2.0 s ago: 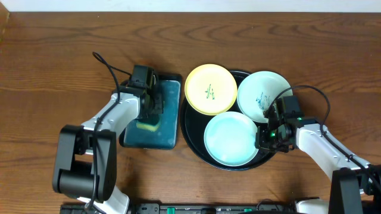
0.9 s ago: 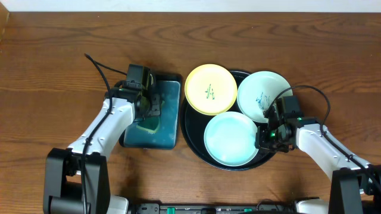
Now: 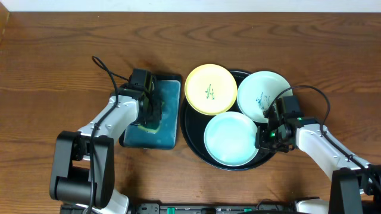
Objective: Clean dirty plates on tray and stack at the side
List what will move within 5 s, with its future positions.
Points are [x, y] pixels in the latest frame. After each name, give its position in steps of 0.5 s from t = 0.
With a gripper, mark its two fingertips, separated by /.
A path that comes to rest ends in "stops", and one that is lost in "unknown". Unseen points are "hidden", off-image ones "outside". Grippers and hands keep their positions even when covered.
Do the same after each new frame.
light blue plate: [232, 139] [232, 139] [232, 139] [232, 139] [233, 133] [235, 128] [246, 125] [250, 117] [246, 109] [245, 104] [247, 103]
robot's right gripper: [257, 145]/[257, 145] [257, 145]/[257, 145] [256, 144]/[257, 144] [256, 143]/[256, 143] [244, 140]/[244, 140] [262, 128]/[262, 128] [276, 122]/[276, 122] [277, 111]/[277, 111] [270, 100]/[270, 100] [268, 96]/[268, 96] [269, 95]/[269, 95]

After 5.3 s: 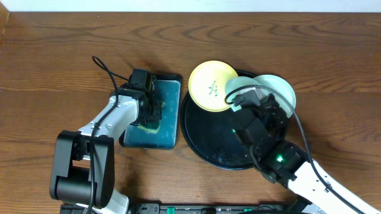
light blue plate: [249, 102] [265, 99] [294, 99] [315, 103] [322, 109] [327, 113] stops
light blue plate: [267, 100] [267, 100] [267, 100] [267, 100] [267, 100] [267, 100] [267, 100] [264, 104] [254, 121] [238, 129] [233, 132]
robot's right gripper: [272, 96]/[272, 96] [291, 102]/[291, 102] [322, 114]/[322, 114] [348, 136]/[348, 136] [346, 125]/[350, 133] [321, 106]/[330, 117] [290, 103]/[301, 109] [285, 114]/[286, 114] [278, 129]/[278, 129] [262, 134]/[262, 134] [258, 138]/[258, 138]

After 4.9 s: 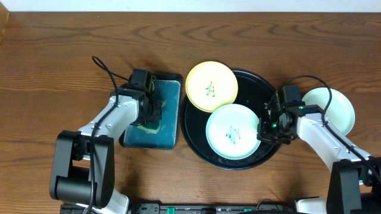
green and yellow sponge: [150, 115] [150, 115] [151, 115] [152, 98] [155, 95] [161, 92] [159, 89] [157, 86] stops
robot's left gripper: [151, 116]/[152, 116] [151, 116]/[152, 116] [151, 114]/[152, 114] [150, 97]/[152, 97] [152, 97]/[153, 97] [161, 92]/[163, 92] [154, 86]/[155, 86] stops

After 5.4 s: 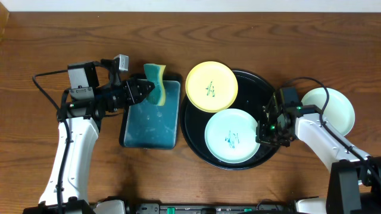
green and yellow sponge: [155, 84] [155, 84] [155, 85] [149, 94] [150, 104] [171, 111] [200, 121] [229, 130] [237, 135] [235, 132] [232, 132]
robot's left gripper: [152, 85]/[152, 85] [152, 85]/[152, 85] [151, 86]/[152, 85] [146, 98]/[147, 97] [147, 104]/[148, 104] [168, 105]/[170, 105] [209, 107]/[210, 107] [232, 131]/[233, 132] [232, 143]/[233, 144] [231, 137]/[233, 137] [240, 132]/[242, 133]

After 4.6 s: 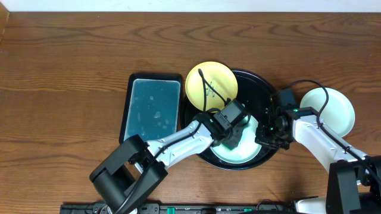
green and yellow sponge: [235, 132] [232, 131] [228, 131] [233, 134] [239, 139] [223, 132] [220, 119] [168, 102] [166, 105] [163, 108] [160, 111]
robot's left gripper: [233, 132]/[234, 132] [242, 136]/[244, 137] [231, 138]/[232, 139] [223, 123]/[225, 123] [238, 141]/[240, 142] [220, 134]/[222, 134] [216, 118]/[217, 118] [164, 102]/[166, 102] [158, 111]/[159, 111] [160, 114]/[161, 114] [158, 109]/[160, 109]

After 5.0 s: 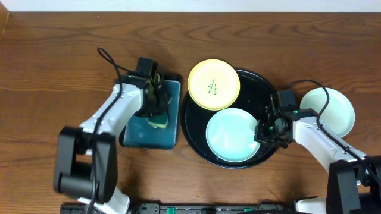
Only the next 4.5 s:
light blue plate: [233, 135] [235, 131] [238, 127] [252, 122] [260, 111] [255, 109] [257, 103] [263, 97] [266, 95] [266, 95]
robot's left gripper: [158, 109]/[160, 109] [157, 108]/[159, 108] [158, 117]/[159, 116] [158, 117]/[159, 117] [157, 110]/[158, 110] [157, 113]/[159, 112] [158, 118]/[159, 118] [157, 113]/[158, 112] [156, 103]/[158, 103] [158, 116]/[160, 116]
robot's right gripper: [258, 139]/[258, 139] [258, 139]/[258, 139] [266, 129]/[266, 129] [280, 123]/[280, 123] [286, 108]/[286, 108] [278, 104]/[278, 104] [278, 99]/[278, 99] [286, 96]/[286, 96] stops

